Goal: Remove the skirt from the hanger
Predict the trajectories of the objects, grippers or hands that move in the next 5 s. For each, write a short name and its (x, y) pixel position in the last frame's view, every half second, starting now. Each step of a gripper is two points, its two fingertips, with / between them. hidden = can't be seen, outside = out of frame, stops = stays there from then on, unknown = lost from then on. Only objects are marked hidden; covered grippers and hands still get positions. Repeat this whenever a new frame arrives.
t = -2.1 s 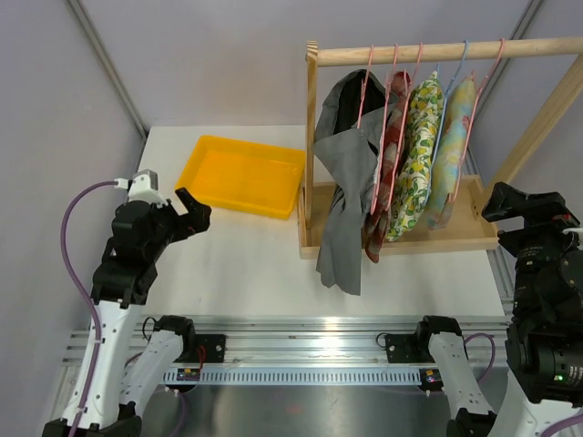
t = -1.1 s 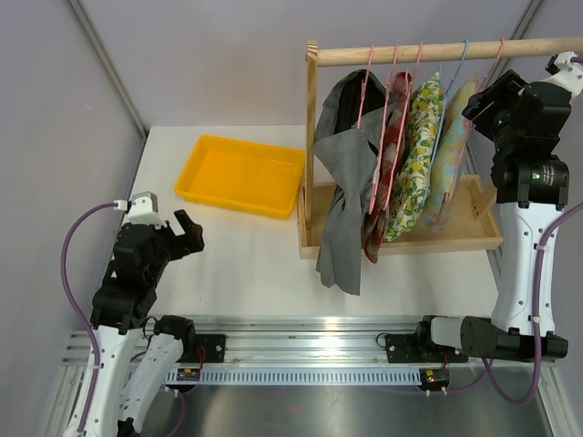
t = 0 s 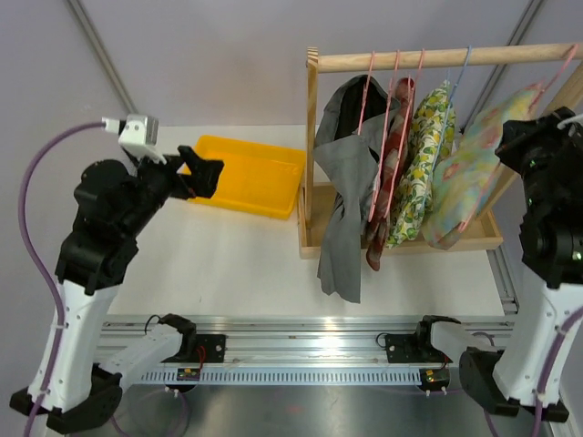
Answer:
pastel floral skirt: (474, 168) (499, 206) (382, 217) (402, 244) (408, 259) (389, 259) (357, 219) (257, 205) (229, 159) (244, 153) (234, 160)
pink wire hanger: (515, 137) (526, 169) (459, 176) (455, 189) (452, 187) (446, 185) (459, 172) (504, 181) (500, 195) (498, 171) (500, 135)
robot's left gripper: (186, 158)/(222, 162) (330, 181)/(348, 226) (388, 247)/(398, 305) (378, 231)/(403, 278) (414, 262)/(427, 313) (388, 280)/(388, 281) (264, 208)/(264, 208) (220, 146)/(221, 146) (214, 91)/(214, 91) (201, 134)/(233, 134) (207, 178)/(232, 173)
robot's right gripper: (512, 124)/(512, 124) (507, 158)/(507, 158) (451, 197)/(451, 197) (445, 209)/(445, 209) (443, 206)/(443, 206) (441, 204)/(441, 204) (470, 182)/(470, 182) (532, 178)/(532, 178) (501, 185)/(501, 185) (507, 172)/(507, 172) (497, 125)/(497, 125)

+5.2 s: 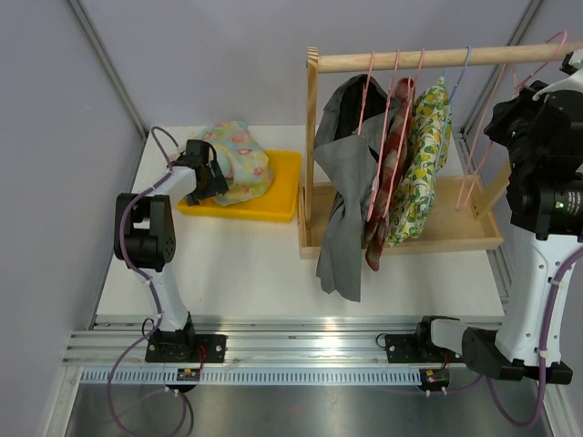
pastel floral skirt: (230, 164) (213, 181) (207, 184) stops
lemon print skirt: (421, 164) (421, 164) (421, 164) (421, 164) (420, 164) (420, 166) (434, 170) (427, 198) (424, 218) (424, 242) (387, 275)
pink wire hanger: (501, 118) (504, 113) (515, 120) (517, 118) (520, 118) (523, 118) (527, 118) (529, 119) (528, 119) stops
blue wire hanger: (444, 126) (444, 126) (444, 126) (444, 126) (444, 126) (447, 127) (468, 140) (475, 170) (474, 195) (480, 194) (496, 186)
yellow tray: (240, 183) (231, 195) stops
robot's left gripper: (199, 202)/(222, 193) (177, 220)/(201, 202) (157, 189)/(184, 169) (154, 204)/(186, 189) (156, 232)/(189, 219) (157, 237)/(190, 225) (172, 161)/(210, 157) (320, 167)/(334, 208) (414, 256)/(423, 305) (414, 286)/(414, 287) (310, 305)/(310, 306)
robot's right gripper: (501, 107)/(501, 107) (500, 98)/(500, 98) (502, 113)/(534, 132) (513, 88)/(555, 109) (429, 106)/(452, 115) (429, 126)/(429, 126) (462, 119)/(462, 119) (446, 184)/(446, 184) (446, 212)/(446, 212) (453, 212)/(453, 212) (470, 191)/(470, 191)

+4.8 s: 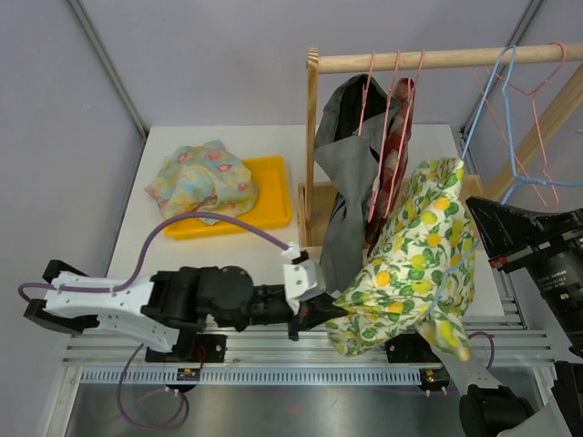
lemon print skirt: (414, 269) (356, 282) (210, 233) (254, 183) (206, 177) (192, 190) stops
red plaid skirt: (390, 173) (390, 173) (390, 173) (390, 173) (390, 173) (390, 173) (390, 173) (390, 173) (390, 173) (390, 173) (406, 172)
blue wire hanger: (487, 187) (505, 185) (476, 198) (458, 169) (461, 151) (459, 132) (453, 118) (466, 125) (471, 123) (457, 126) (461, 125)
pink wire hanger: (404, 131) (404, 131) (404, 131) (404, 131) (404, 131) (404, 130) (404, 129) (404, 131) (405, 131) (406, 131) (428, 134)
robot's left gripper: (348, 308)/(348, 309) (270, 283)/(270, 284) (223, 214)/(223, 215) (203, 140)/(204, 141) (186, 152)/(221, 152) (187, 177)/(222, 174) (189, 181)/(223, 178) (191, 183)/(225, 180) (189, 185)/(224, 183) (184, 206)/(219, 204) (180, 186)/(218, 185)
robot's right gripper: (476, 194)/(476, 194) (486, 194)/(486, 194) (467, 205)/(467, 205) (453, 174)/(453, 174) (455, 163)/(455, 163) (456, 107)/(456, 107) (448, 120)/(448, 120) (470, 114)/(509, 132) (412, 117)/(437, 123) (398, 136)/(404, 138) (417, 131)/(417, 131)

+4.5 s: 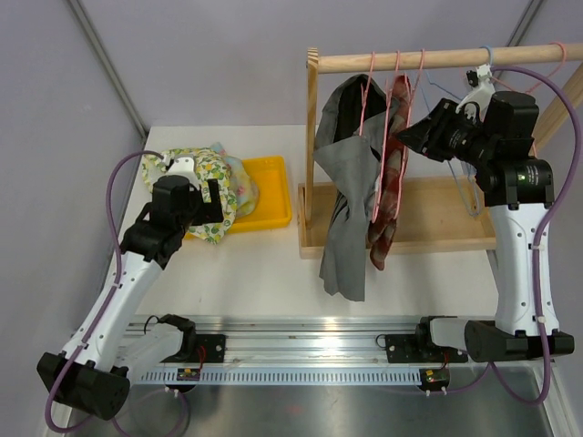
red plaid skirt: (390, 173) (406, 172) (417, 180) (406, 226) (408, 242) (402, 247) (380, 256) (337, 265) (223, 242) (249, 194) (220, 168)
pink wire hanger: (406, 131) (428, 134) (446, 148) (442, 207) (439, 235) (437, 241) (452, 219) (478, 187) (467, 176) (443, 151) (438, 127)
robot's left gripper: (184, 206)/(219, 204) (180, 186)/(218, 185) (256, 135)/(293, 160) (357, 227)/(368, 275) (406, 232)/(418, 285) (408, 243)/(409, 244) (326, 275)/(327, 276) (253, 256)/(254, 257) (239, 220)/(240, 221) (201, 131)/(202, 132) (182, 162)/(212, 156)
robot's right gripper: (398, 136)/(404, 138) (417, 131)/(417, 131) (434, 157)/(434, 157) (432, 225)/(432, 225) (428, 267)/(428, 267) (426, 281)/(426, 281) (457, 233)/(457, 233) (491, 203)/(491, 203) (470, 195)/(470, 195) (449, 153)/(449, 153) (438, 118)/(438, 118)

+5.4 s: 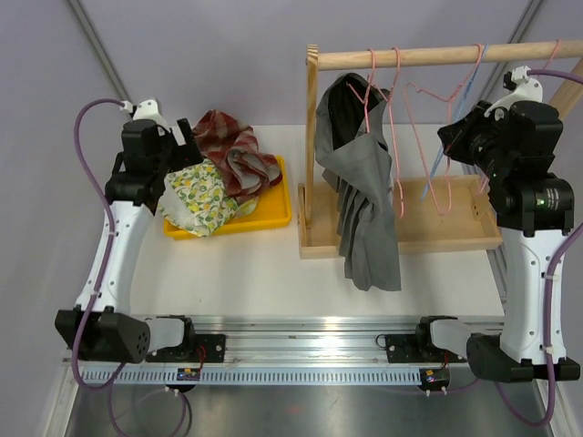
white skirt: hidden hidden (382, 177) (386, 173) (399, 164) (430, 166) (415, 199) (409, 241) (402, 231) (393, 264) (367, 301)
grey pleated skirt: (360, 180) (358, 187) (355, 189) (357, 187) (361, 187) (362, 187) (360, 187) (353, 188) (350, 191) (352, 187) (353, 187)
pink wire hanger: (519, 117) (521, 121) (521, 121) (525, 121) (535, 121) (530, 121) (516, 120) (524, 121) (521, 121) (531, 121) (532, 121)
blue wire hanger: (455, 120) (468, 129) (461, 127) (463, 127) (466, 127) (469, 127) (461, 126) (467, 127) (463, 125) (467, 123) (468, 123)
pink wire hanger: (441, 126) (461, 129) (452, 127) (454, 127) (457, 127) (461, 129) (454, 128) (462, 129) (458, 127) stops
pink wire hanger: (393, 130) (392, 137) (390, 137) (394, 136) (414, 132) (445, 143) (451, 181) (444, 201) (443, 211) (447, 193) (477, 178)
robot's left gripper: (164, 156)/(198, 147) (169, 190)/(202, 181) (170, 214)/(203, 206) (170, 213)/(202, 205) (169, 212)/(202, 204) (195, 161)/(233, 163) (303, 181)/(327, 219) (394, 223)/(417, 269) (411, 233)/(412, 234) (365, 282)/(365, 283) (316, 318)/(316, 319)
robot's right gripper: (444, 132)/(444, 132) (443, 133)/(482, 145) (406, 121)/(433, 124) (380, 136)/(386, 137) (403, 130)/(403, 130) (438, 134)/(438, 134) (446, 185)/(446, 185) (432, 212)/(432, 212) (434, 224)/(434, 224) (451, 199)/(451, 199) (477, 185)/(477, 185)

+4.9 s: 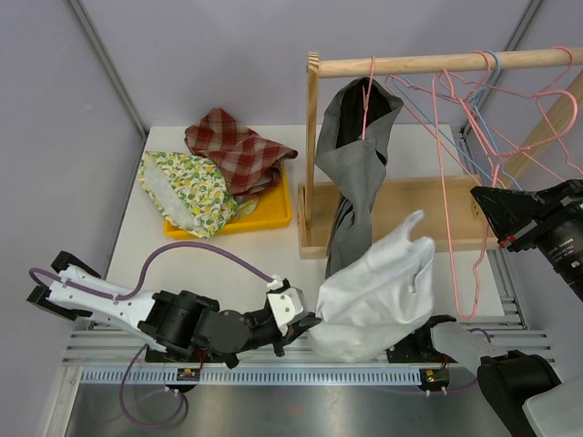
white skirt: (375, 296) (315, 338) (234, 195) (208, 157) (214, 166) stops
grey pleated skirt: (353, 187) (353, 186) (353, 188) (355, 178) (362, 185) (363, 178) (360, 171) (360, 175) (368, 178) (390, 189) (392, 204)
pink wire hanger: (533, 121) (528, 121) (528, 121) (524, 117) (522, 118) (516, 115) (510, 114) (509, 114) (510, 114) (514, 114) (518, 114)
blue wire hanger: (468, 123) (463, 126) (465, 126) (463, 122) (461, 123) stops
pink wire hanger: (461, 124) (454, 127) (457, 127) (453, 122) (449, 125) (448, 121) (445, 118) (447, 119) (452, 120) stops
pink wire hanger: (481, 178) (451, 178) (422, 126) (426, 127) (417, 126) (412, 123) (409, 122) (415, 121) (412, 122) (423, 122) (419, 121)
pink wire hanger: (365, 117) (365, 117) (365, 117) (364, 110) (366, 112) (364, 107) (360, 104) (365, 103) (376, 105) (404, 116) (408, 124)
robot's left gripper: (321, 318)/(321, 319) (298, 304)/(298, 304) (214, 150)/(214, 150) (212, 148)/(213, 148) (185, 173)/(219, 167) (172, 214)/(207, 208) (174, 226)/(209, 221) (178, 222)/(212, 218) (287, 153)/(322, 175) (377, 210)/(408, 243) (411, 224)/(411, 225)
robot's right gripper: (477, 184)/(477, 184) (448, 184)/(448, 184) (421, 122)/(421, 122) (417, 127)/(421, 128) (404, 121)/(439, 123) (362, 113)/(384, 115) (357, 109)/(359, 109) (358, 106)/(358, 106) (374, 106)/(374, 106) (405, 116)/(405, 116) (406, 125)/(406, 125)

